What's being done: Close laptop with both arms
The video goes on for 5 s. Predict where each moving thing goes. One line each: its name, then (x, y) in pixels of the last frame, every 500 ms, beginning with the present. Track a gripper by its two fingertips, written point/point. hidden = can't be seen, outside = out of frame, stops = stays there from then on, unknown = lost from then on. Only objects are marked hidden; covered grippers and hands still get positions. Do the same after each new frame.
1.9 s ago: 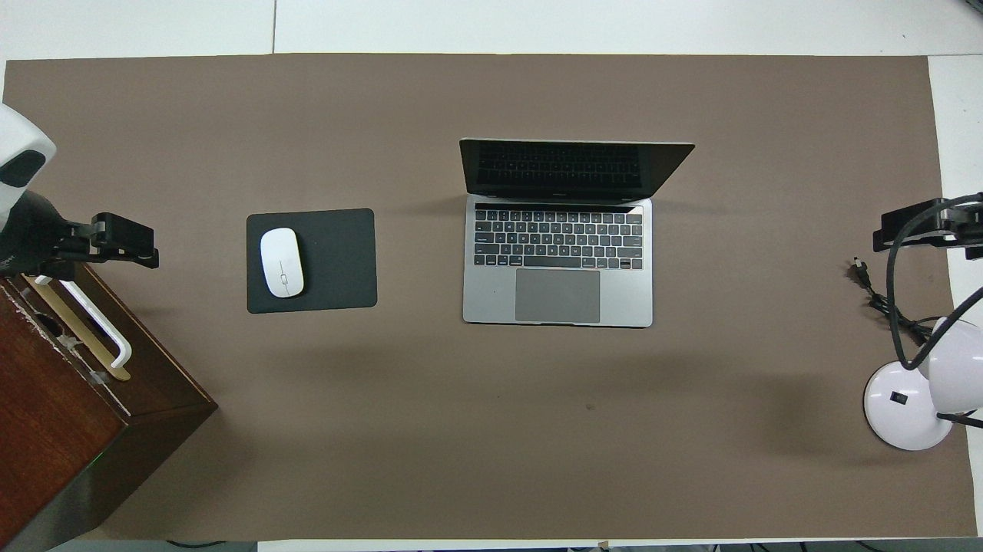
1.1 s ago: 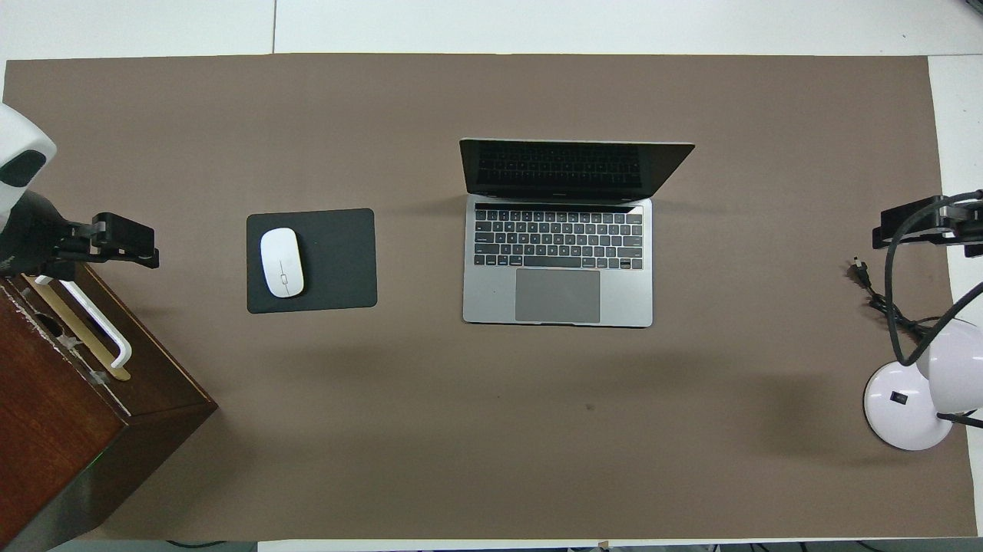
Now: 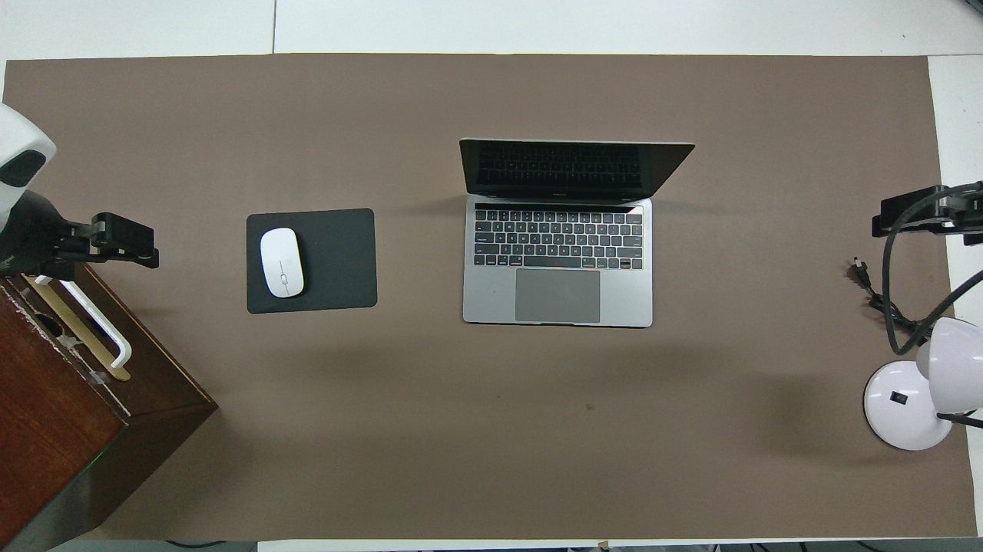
robot's left gripper: (149, 257)/(70, 270) (149, 257)/(70, 270) (150, 257)/(71, 272) (168, 257)/(111, 276) (209, 286)/(202, 289) (273, 295)/(272, 296) (308, 295)/(308, 296) (354, 288)/(354, 288) (390, 307)/(391, 307) (415, 309)/(416, 310) (442, 307)/(443, 307)
robot's right gripper: (966, 234)/(879, 227) (943, 208)/(874, 201) (926, 163)/(878, 158) (892, 130)/(891, 130) (859, 90)/(858, 90) (781, 62)/(781, 62) (697, 56)/(696, 56) (636, 85)/(635, 85) (628, 113)/(627, 113) stops

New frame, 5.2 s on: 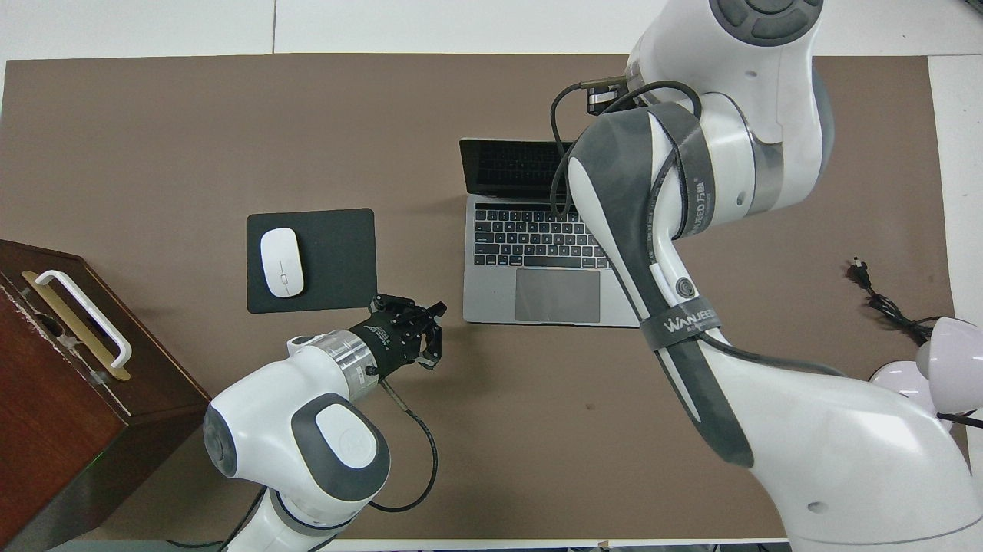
silver laptop: (564, 232) (564, 232) (564, 232) (564, 232) (564, 232) (564, 233) (564, 239) (562, 254) stops
robot's left gripper: (440, 304)/(440, 304) (475, 293)/(476, 293) stops
robot's right gripper: (627, 114)/(627, 114) (625, 112)/(624, 112) (626, 112)/(625, 112) (624, 113)/(623, 113) (611, 117)/(611, 117) (608, 125)/(608, 125) (610, 157)/(609, 157) (610, 180)/(609, 180) (620, 209)/(620, 209) (625, 225)/(625, 225) (627, 234)/(626, 234)

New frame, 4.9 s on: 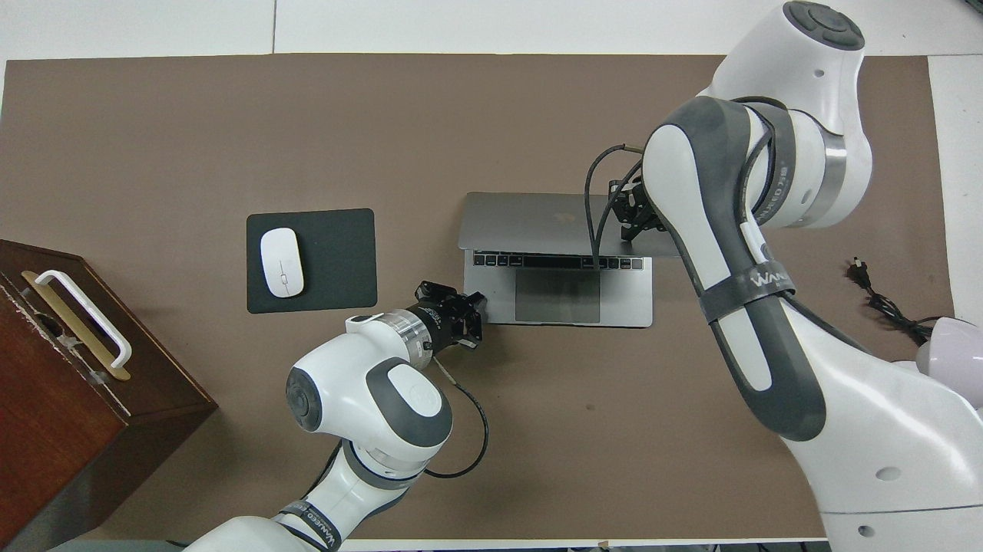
robot's right gripper: (627, 233)/(626, 233) (599, 243)/(599, 243) (588, 248)/(588, 248) (589, 250)/(589, 250) (586, 255)/(585, 255) (584, 259)/(584, 259) (586, 265)/(586, 265) stops

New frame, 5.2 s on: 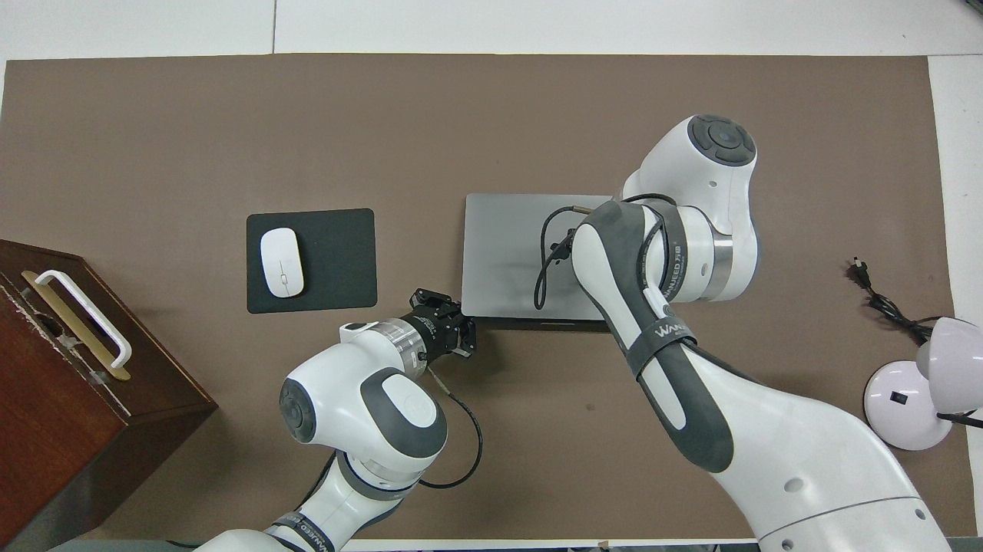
robot's left gripper: (471, 302)/(472, 302) (471, 302)/(472, 302) (468, 300)/(469, 300) (445, 292)/(446, 292) (425, 263)/(425, 263) (355, 200)/(355, 201) (294, 157)/(294, 158) (219, 113)/(219, 114) (212, 156)/(212, 157) (176, 242)/(175, 243) (174, 262)/(147, 263)
robot's right gripper: (589, 270)/(588, 269) (588, 271)/(587, 271) (607, 263)/(607, 263) (681, 237)/(680, 237) (785, 213)/(785, 213) (885, 197)/(883, 197) (974, 210)/(922, 208) outside/(949, 212) outside/(949, 220) stops

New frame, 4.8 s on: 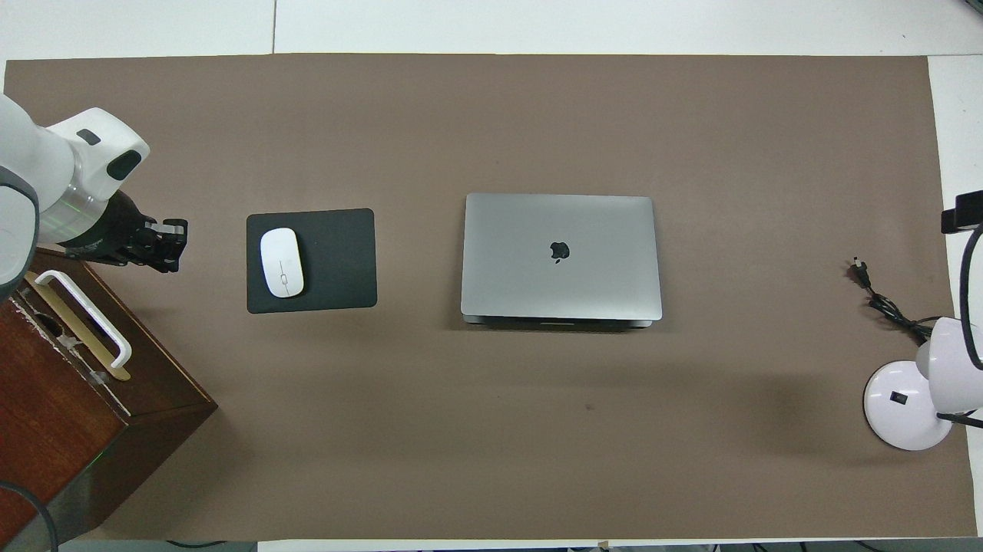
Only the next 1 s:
robot's left gripper: (171, 262)/(166, 263) (163, 256)/(97, 260) (149, 254)/(70, 260)
robot's right gripper: outside/(951, 221) outside/(940, 222) outside/(931, 215)

